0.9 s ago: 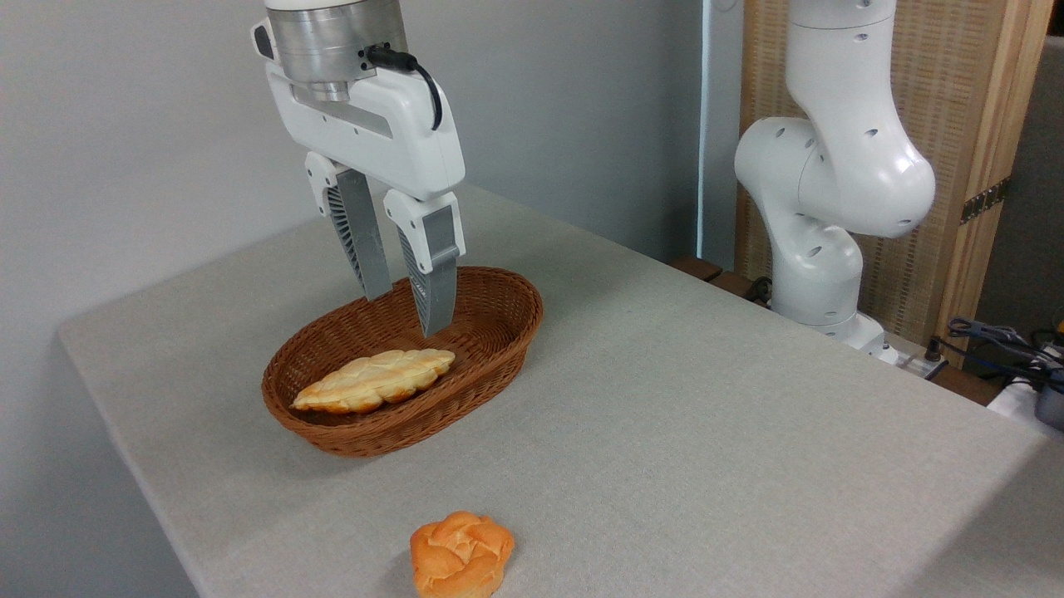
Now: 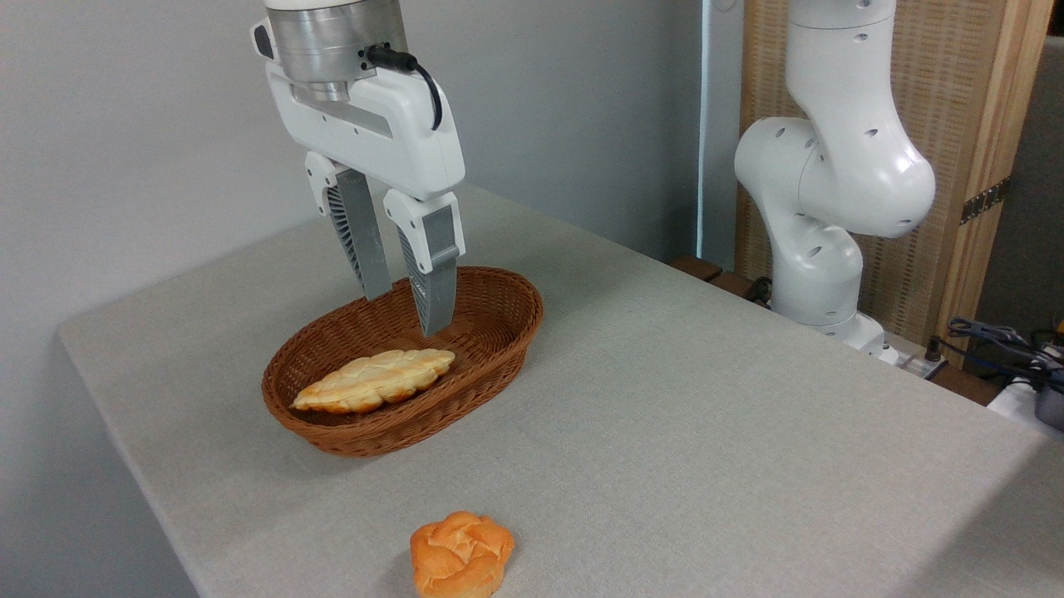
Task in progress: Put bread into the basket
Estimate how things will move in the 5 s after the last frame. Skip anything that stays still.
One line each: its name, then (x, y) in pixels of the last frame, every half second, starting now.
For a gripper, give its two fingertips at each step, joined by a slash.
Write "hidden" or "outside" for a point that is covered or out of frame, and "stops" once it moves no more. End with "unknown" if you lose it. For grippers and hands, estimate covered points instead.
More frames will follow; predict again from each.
round orange bread roll: (460, 556) (460, 556) (460, 556) (460, 557) (455, 558) (447, 555) (450, 556) (422, 455) (394, 353) (393, 316) (434, 331)
robot gripper: (379, 296)/(436, 332) (382, 380)/(441, 427) (397, 457)/(455, 511) (425, 513)/(481, 568) (436, 543)/(490, 596) (429, 540)/(482, 595) (436, 548)/(465, 580) (409, 447)/(434, 474) (383, 346)/(403, 368) (383, 314)/(403, 333) (387, 310)/(415, 341)

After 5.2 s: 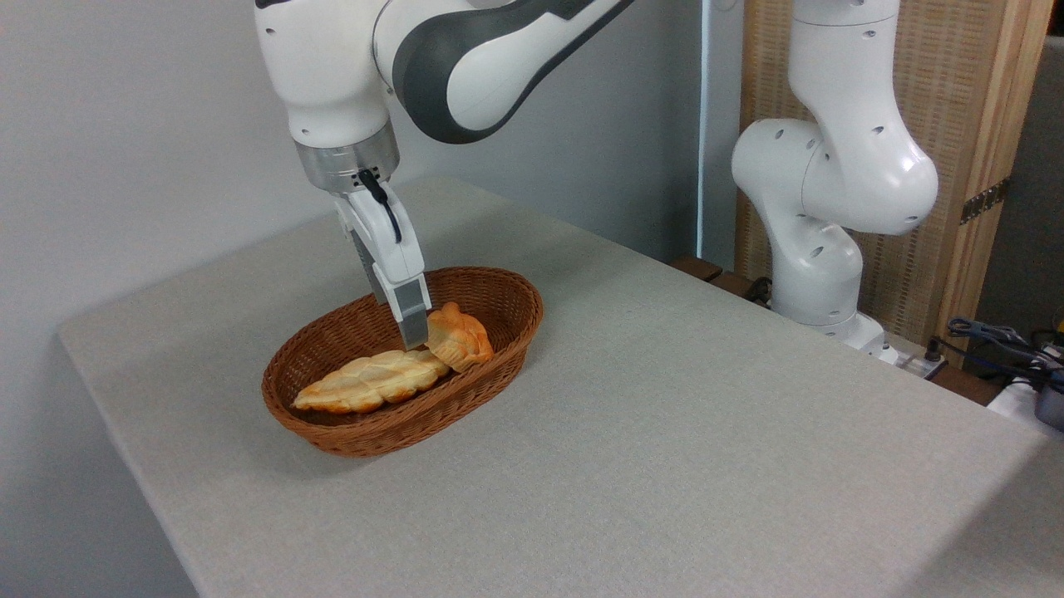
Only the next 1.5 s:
robot gripper: (384, 304)/(417, 344) (351, 272)/(386, 319) (355, 273)/(402, 317) (359, 274)/(419, 315)

